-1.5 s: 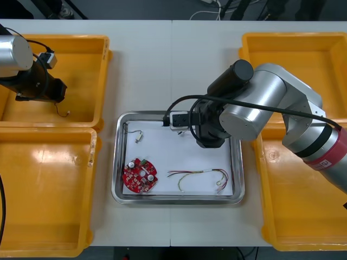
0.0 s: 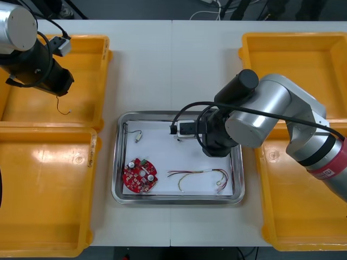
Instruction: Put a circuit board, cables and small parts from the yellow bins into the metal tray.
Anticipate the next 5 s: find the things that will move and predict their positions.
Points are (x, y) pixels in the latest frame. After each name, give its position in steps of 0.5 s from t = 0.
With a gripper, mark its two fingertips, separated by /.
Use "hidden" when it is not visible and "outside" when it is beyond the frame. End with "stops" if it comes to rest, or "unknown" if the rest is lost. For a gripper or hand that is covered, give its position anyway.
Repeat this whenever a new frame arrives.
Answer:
small metallic component with thin black wire: (60, 102) (81, 110) (102, 118) (132, 129) (148, 137) (152, 140) (155, 142) stops
robot's left gripper: (63, 91)/(59, 90) (75, 95)/(71, 94) (102, 106)/(98, 105) (132, 117)/(128, 116) (145, 126)/(141, 126) (148, 130)/(144, 130) (150, 132)/(146, 132) (160, 132)/(144, 130) (160, 132)/(144, 130) (156, 130)/(139, 128) (123, 117)/(104, 118)
robot's right gripper: (204, 147)/(203, 130) (229, 140)/(229, 123) (259, 121)/(264, 105) (289, 101)/(301, 89) (316, 99)/(334, 93) (329, 113)/outside (331, 123)/outside (332, 124)/outside (334, 134)/outside stops

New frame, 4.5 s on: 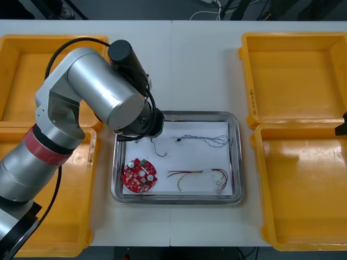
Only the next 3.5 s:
robot's left gripper: (156, 130)/(139, 128) (123, 117)/(104, 118) (91, 108)/(72, 109) (59, 115)/(41, 115) (40, 129)/(20, 129) (34, 144)/(14, 143) (28, 145)/(8, 144) (28, 145)/(8, 143)
robot's right gripper: (335, 133)/outside (334, 132)/outside (333, 133)/outside (331, 138)/outside (332, 140)/outside stops

